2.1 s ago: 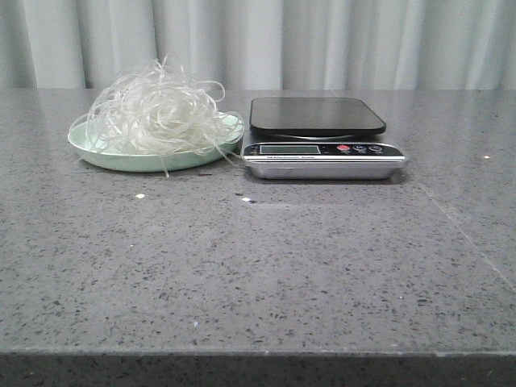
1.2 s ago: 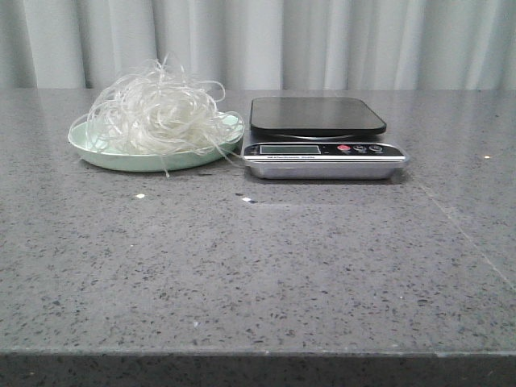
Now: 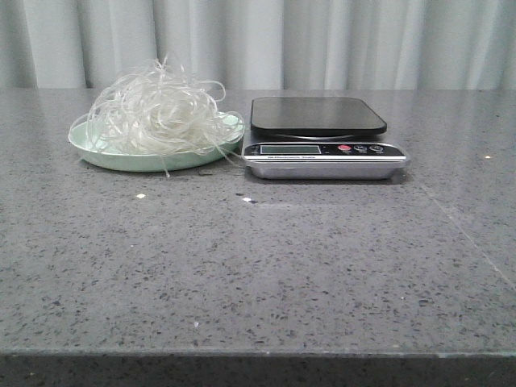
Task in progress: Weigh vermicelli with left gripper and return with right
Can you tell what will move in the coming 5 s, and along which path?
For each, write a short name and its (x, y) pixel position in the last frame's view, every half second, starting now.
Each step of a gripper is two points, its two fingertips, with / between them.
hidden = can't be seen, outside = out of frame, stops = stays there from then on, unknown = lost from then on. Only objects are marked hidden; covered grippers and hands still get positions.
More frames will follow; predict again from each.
white vermicelli bundle: (158, 112) (158, 112) (158, 112) (215, 64) (272, 15) (312, 87) stops
left gripper: outside outside (75, 11)/(152, 8) outside outside (284, 66)/(324, 65) outside outside outside outside outside

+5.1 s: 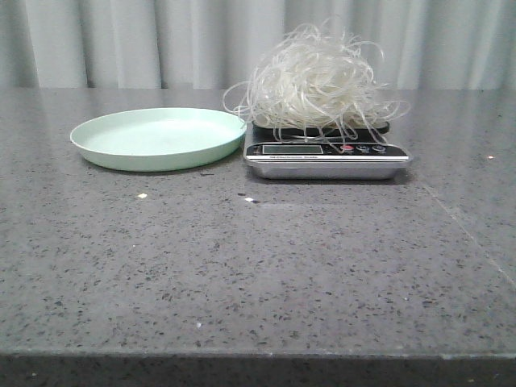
white vermicelli bundle: (314, 84) (314, 84) (314, 84) (264, 74) (214, 65) (161, 110) (157, 111) stops
right gripper: outside outside (284, 26)/(351, 31) (227, 30)/(281, 33) (170, 35)/(211, 35) (127, 110)/(187, 94) (227, 0)/(297, 8) outside outside outside outside

